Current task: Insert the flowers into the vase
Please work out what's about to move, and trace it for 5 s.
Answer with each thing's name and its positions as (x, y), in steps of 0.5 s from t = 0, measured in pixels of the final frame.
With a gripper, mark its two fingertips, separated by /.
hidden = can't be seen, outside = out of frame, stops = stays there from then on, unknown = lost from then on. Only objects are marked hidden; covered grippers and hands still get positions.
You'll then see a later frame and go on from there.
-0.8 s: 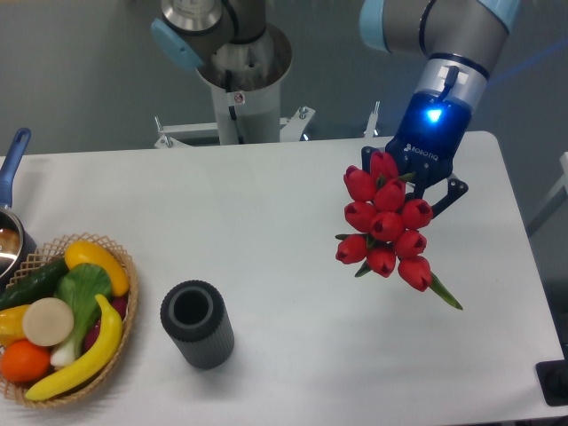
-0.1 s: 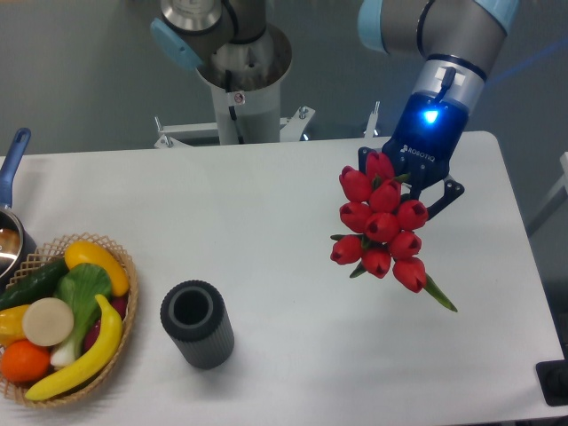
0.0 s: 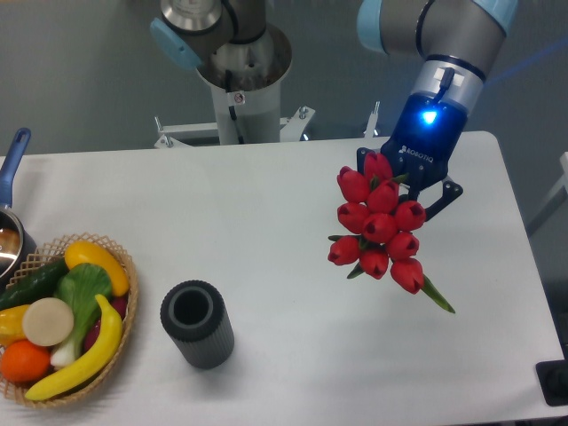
red tulip bouquet: (381, 227) (343, 244) (270, 227) (221, 185) (194, 189) (176, 202) (177, 228) (185, 253) (189, 272) (192, 285) (193, 291)
gripper: (392, 245)/(366, 234) (362, 268)/(338, 254) (286, 260)/(265, 242) (231, 226)/(214, 206) (200, 231)/(185, 209) (174, 239)/(161, 216) (179, 260)/(166, 237) (183, 283)/(171, 259) (189, 298)/(177, 276) (191, 306)/(179, 283) (193, 313)/(182, 291)

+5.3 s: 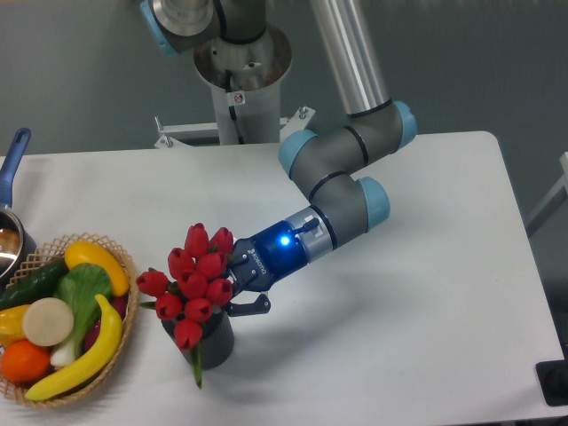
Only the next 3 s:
red tulip bouquet: (193, 291) (189, 292) (166, 318) (169, 312) (172, 307) stops
gripper: (194, 313)/(181, 289) (199, 318)/(181, 285) (215, 327)/(185, 276) (243, 317)/(209, 272) (322, 290)/(280, 257) (430, 196)/(373, 182) (454, 151)/(407, 133)

